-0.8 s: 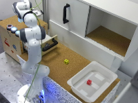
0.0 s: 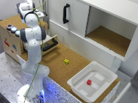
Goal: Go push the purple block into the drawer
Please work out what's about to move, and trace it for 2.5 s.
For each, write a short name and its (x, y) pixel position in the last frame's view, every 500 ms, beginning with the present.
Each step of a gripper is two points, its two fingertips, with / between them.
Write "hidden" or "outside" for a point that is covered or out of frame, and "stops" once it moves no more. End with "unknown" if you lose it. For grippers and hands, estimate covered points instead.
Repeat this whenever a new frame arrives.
gripper: (33, 25)/(33, 25) (36, 26)/(36, 26) (37, 25)/(37, 25) (36, 22)/(33, 23) (32, 20)/(25, 22) (23, 20)/(15, 22)

